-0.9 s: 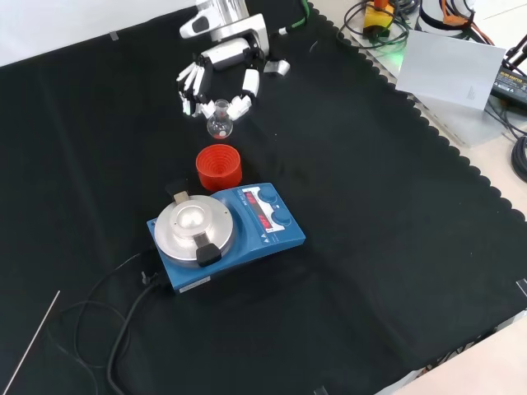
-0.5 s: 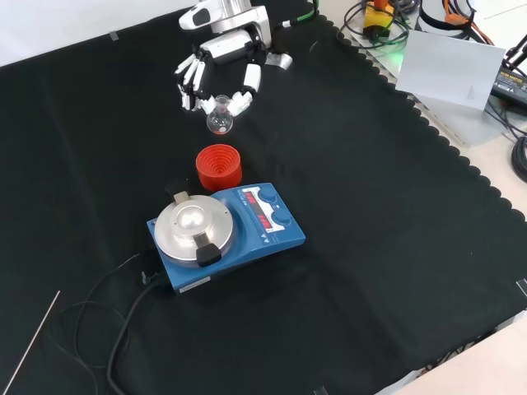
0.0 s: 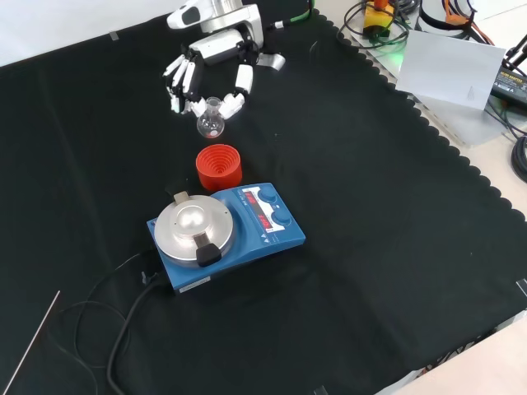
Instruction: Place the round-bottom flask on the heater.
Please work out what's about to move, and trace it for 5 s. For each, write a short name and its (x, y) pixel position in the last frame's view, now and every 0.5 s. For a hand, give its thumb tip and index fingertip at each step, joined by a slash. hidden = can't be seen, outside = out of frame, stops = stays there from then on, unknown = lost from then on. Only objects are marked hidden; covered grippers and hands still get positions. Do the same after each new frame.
clear glass round-bottom flask: (211, 120) (201, 137) (203, 159) (203, 176) (202, 187) (199, 199) (196, 205) (195, 207) (193, 209) (189, 211) (187, 210)
white five-fingered robot hand: (221, 112)/(203, 109) (212, 129)/(193, 128) (213, 150)/(194, 150) (214, 166)/(194, 168) (213, 179)/(193, 181) (209, 190)/(190, 193) (206, 195)/(187, 198) (205, 197)/(186, 200) (203, 200)/(185, 202) (200, 204)/(181, 207) (190, 198)/(170, 202)

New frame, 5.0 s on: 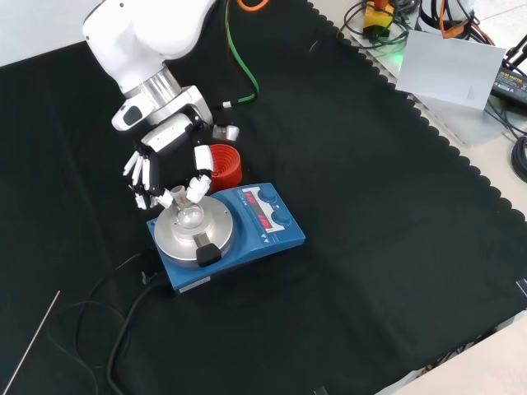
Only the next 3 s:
white five-fingered robot hand: (190, 198)/(170, 202) (191, 190)/(159, 195) (192, 181)/(147, 188) (204, 193)/(155, 203) (200, 176)/(149, 183) (202, 159)/(150, 165) (212, 132)/(159, 136)

